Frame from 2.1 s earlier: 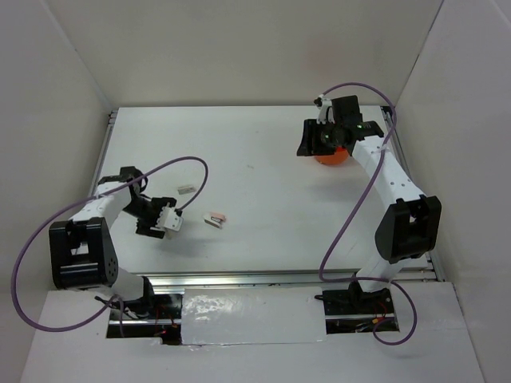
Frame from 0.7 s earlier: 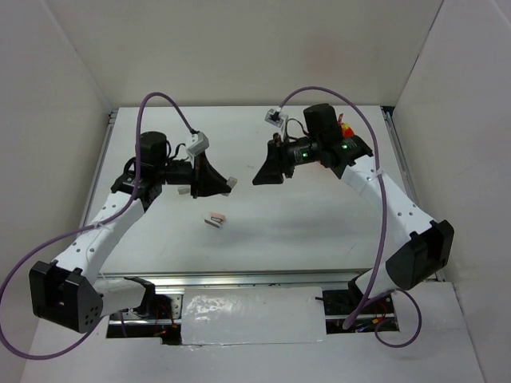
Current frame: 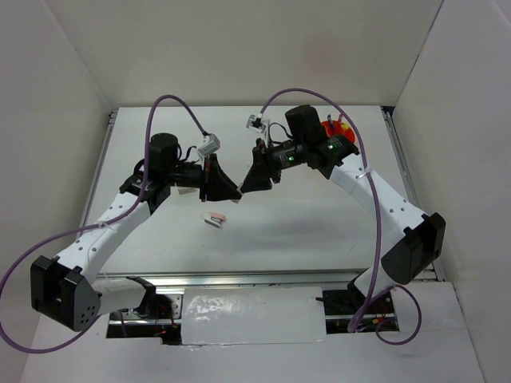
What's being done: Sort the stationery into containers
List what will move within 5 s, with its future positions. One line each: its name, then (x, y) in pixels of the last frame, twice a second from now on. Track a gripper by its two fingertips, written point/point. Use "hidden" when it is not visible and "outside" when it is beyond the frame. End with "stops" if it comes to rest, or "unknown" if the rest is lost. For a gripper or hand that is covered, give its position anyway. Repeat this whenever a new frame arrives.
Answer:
white eraser: (239, 194) (252, 182) (315, 152) (348, 133) (352, 130) (352, 134) (349, 139) (346, 144) hidden hidden hidden
robot's left gripper: (241, 193)/(242, 195) (239, 184)/(243, 201) (203, 159)/(225, 167) (188, 158)/(214, 161) (186, 156)/(211, 161) (186, 158)/(211, 165) (170, 166)/(191, 173) (173, 181)/(186, 193) (175, 186)/(182, 193) (181, 189)/(183, 191) (181, 189)/(189, 198)
robot's right gripper: (241, 189)/(243, 183) (243, 185)/(243, 185) (324, 144)/(324, 144) (354, 126)/(354, 126) (358, 127)/(358, 127) (352, 124)/(356, 125) (346, 124)/(355, 127) (331, 119)/(340, 120) (310, 141)/(316, 142) (296, 147)/(302, 146) (290, 151)/(295, 150)

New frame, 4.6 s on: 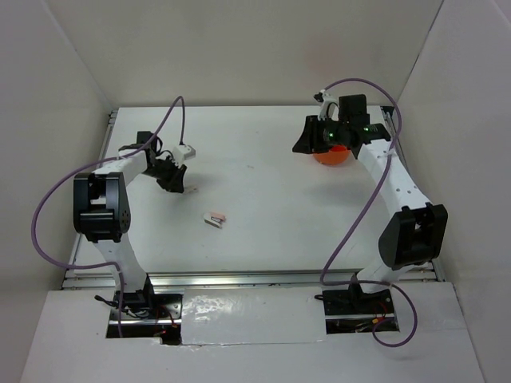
small white staple box: (189, 189) (194, 182) (199, 175) (203, 165) (209, 158) (211, 156) (211, 156) (235, 148) hidden hidden hidden
robot's left gripper: (181, 188)/(184, 191) (182, 190)/(188, 196) (188, 188)/(190, 191) (199, 172)/(201, 173) (208, 165)/(208, 164) (211, 164)/(210, 163) (212, 165)/(211, 164) (214, 168)/(213, 164) (193, 154)/(209, 159) (192, 166)/(209, 171) (193, 166)/(209, 171)
robot's right gripper: (293, 149)/(299, 149) (290, 151)/(295, 150) (286, 161)/(291, 160) (269, 156)/(273, 156) (240, 159)/(242, 160) (219, 157)/(222, 158) (213, 159)/(216, 159) (219, 159)/(220, 159) (302, 142)/(304, 140) (332, 148)/(333, 146) (337, 144)/(338, 142)

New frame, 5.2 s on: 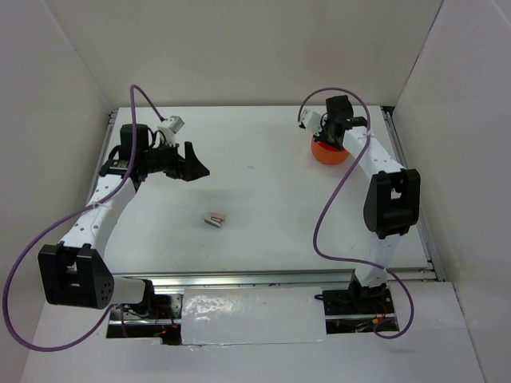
pink and white mini stapler: (215, 219) (215, 219) (215, 219) (215, 219) (215, 219) (215, 219) hidden hidden hidden hidden (247, 212)
robot's left gripper: (193, 166)/(209, 171) (194, 168)/(210, 173) (196, 171)/(210, 179) (204, 196)/(209, 213) (207, 205)/(209, 217) (214, 218)/(212, 228) (218, 217)/(216, 226) (218, 220)/(217, 222) (224, 222)/(223, 223) (242, 211)/(242, 212) (247, 220)/(246, 221)
robot's right gripper: (337, 143)/(338, 141) (336, 144)/(337, 140) (331, 144)/(334, 138) (311, 137)/(317, 132) (301, 168)/(305, 165) (301, 170)/(305, 168) (301, 172)/(306, 170) (301, 172)/(305, 170) (285, 191)/(289, 192) (265, 203)/(272, 204) (258, 210)/(263, 210)

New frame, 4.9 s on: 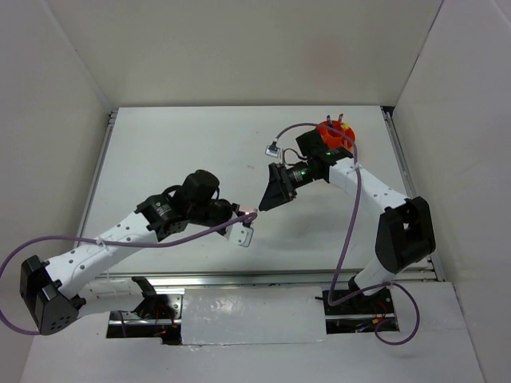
pink and white mini stapler: (247, 212) (246, 213) (248, 217) (250, 221) (253, 219) (280, 196) (325, 159) (334, 146) (330, 145) hidden (333, 148)
robot's left gripper: (247, 219)/(246, 220) (248, 220)/(247, 222) (249, 229)/(249, 230) (250, 227)/(249, 228) (252, 221)/(243, 240) (240, 197)/(238, 229) (216, 176)/(227, 202) (212, 173)/(225, 196) stops
robot's right gripper: (259, 208)/(263, 208) (254, 216)/(258, 217) (252, 211)/(255, 212) (249, 219)/(253, 220) (251, 219)/(252, 219) (287, 189)/(289, 189) (337, 154)/(340, 150) (339, 145)/(341, 140) (334, 147)/(336, 141) (334, 147)/(335, 142) (331, 145)/(336, 133)

